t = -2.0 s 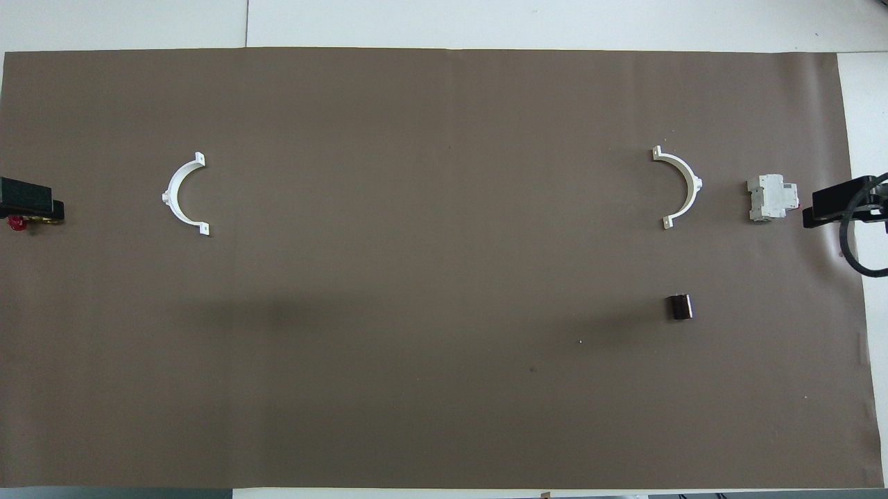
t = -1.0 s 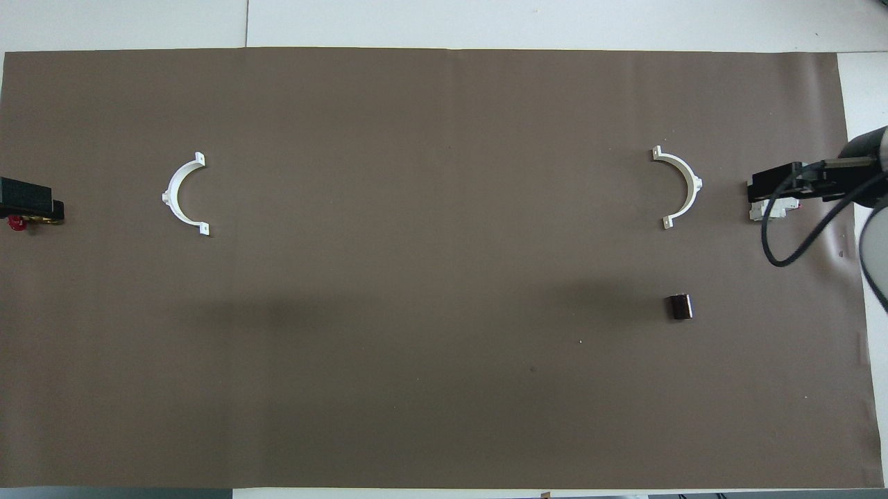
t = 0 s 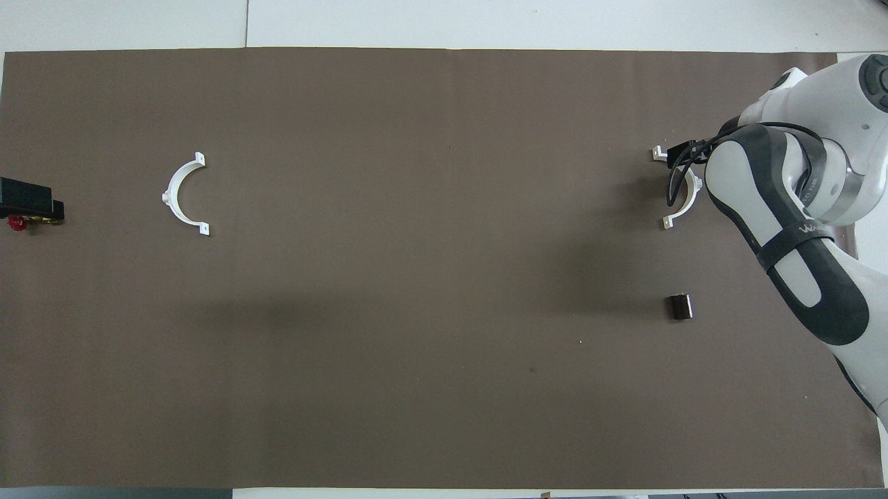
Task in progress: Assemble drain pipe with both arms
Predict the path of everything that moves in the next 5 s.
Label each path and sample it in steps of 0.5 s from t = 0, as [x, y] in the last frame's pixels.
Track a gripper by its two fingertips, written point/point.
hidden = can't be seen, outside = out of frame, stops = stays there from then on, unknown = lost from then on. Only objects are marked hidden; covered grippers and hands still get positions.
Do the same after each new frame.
white half-ring pipe clamp: [677, 187] [677, 187] [677, 187] [677, 187] [676, 186] [672, 178] [562, 165] [496, 180] [432, 196] [423, 213] [423, 216]
robot's left gripper: [53, 209]/outside [53, 209]/outside [53, 209]/outside [53, 209]/outside [53, 209]/outside [53, 209]/outside [53, 209]/outside [53, 216]/outside [95, 193]/[30, 200] [160, 190]/[111, 195] [189, 194]/[153, 197]
robot's right gripper: [717, 158]/[671, 162] [710, 170]/[671, 177] [707, 175]/[673, 182] [701, 177]/[676, 182] [696, 179]/[686, 181] [695, 170]/[685, 172] [584, 160]/[573, 161] [459, 189]/[447, 189] [442, 194]/[431, 195] [440, 210]/[429, 210] [442, 212]/[432, 214]

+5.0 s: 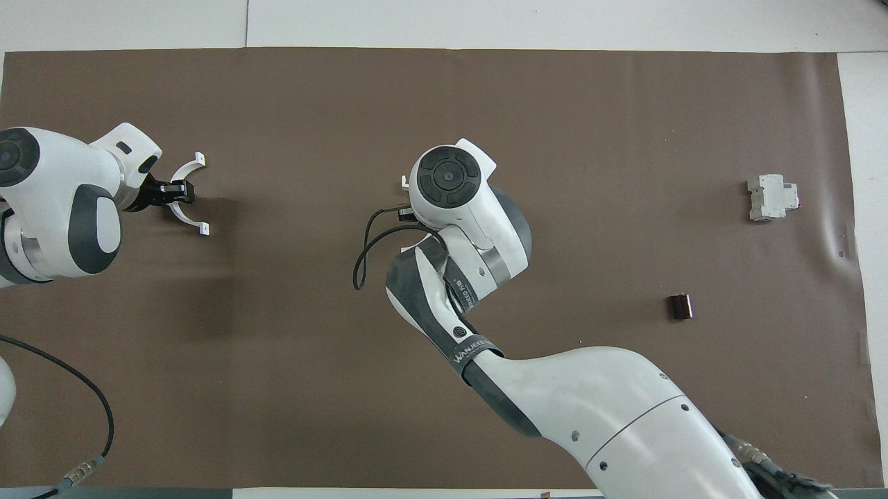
white half-ring pipe clamp: [186, 194] [185, 191] [234, 194] [316, 204] [360, 214] [373, 222] stops
robot's left gripper: [188, 195]/[156, 198] [176, 194]/[165, 195] [213, 183]/[202, 184] [305, 199]/[294, 201] [350, 214]/[339, 216] [364, 227]/[354, 228] [365, 226]/[355, 227] [367, 224]/[356, 225] [367, 224]/[356, 224] [374, 223]/[349, 225] [349, 198]/[299, 205]
robot's right gripper: [442, 212]/[432, 213] [436, 217]/[424, 218] [487, 187]/[435, 189] [683, 159]/[617, 155] [834, 192]/[757, 189] [823, 209]/[750, 206] [817, 211]/[744, 210] [819, 206]/[746, 205] stops

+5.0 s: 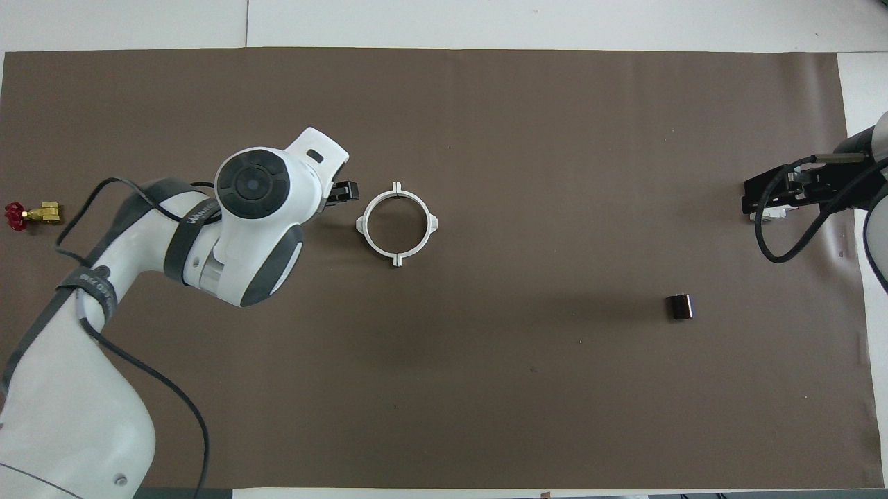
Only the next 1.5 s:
robot's left gripper: [340, 193]/[289, 201] [242, 177]/[187, 188] [127, 191]/[60, 199] [47, 196]/outside
robot's right gripper: [822, 206]/[749, 205] [822, 205]/[749, 206] [836, 212]/[761, 214] [854, 216]/[778, 216]

